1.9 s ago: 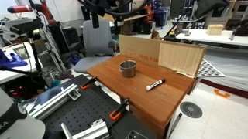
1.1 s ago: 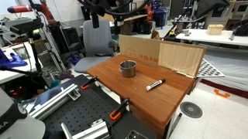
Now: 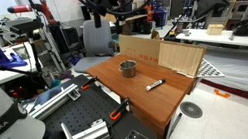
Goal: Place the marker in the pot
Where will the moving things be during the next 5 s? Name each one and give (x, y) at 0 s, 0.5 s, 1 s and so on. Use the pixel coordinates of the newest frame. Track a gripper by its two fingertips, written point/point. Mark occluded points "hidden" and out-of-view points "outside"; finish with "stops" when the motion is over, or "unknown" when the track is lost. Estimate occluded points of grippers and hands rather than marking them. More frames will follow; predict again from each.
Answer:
gripper: (119, 34)/(100, 28) (126, 42)/(107, 36) (142, 53)/(123, 46) (156, 64)/(138, 54) (168, 73)/(152, 62) (168, 77)/(154, 67) (168, 82)/(156, 72) (168, 89)/(158, 79) (168, 90)/(160, 82) (168, 89)/(166, 86) (168, 88)/(166, 86)

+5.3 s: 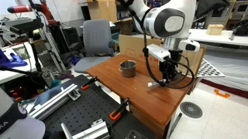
black and white marker: (158, 82) (151, 71) (143, 60) (139, 57) (136, 58) (134, 59) (132, 61) (131, 62) stops
gripper: (168, 84)/(165, 82) (161, 68)/(159, 66) (153, 60)/(150, 58) (148, 56)/(145, 55) (145, 53)/(143, 52) (143, 55)/(141, 55) (142, 58)/(140, 57) (137, 60)/(135, 59) (139, 61)/(133, 59) (136, 62)/(129, 59) (133, 57)/(126, 53)

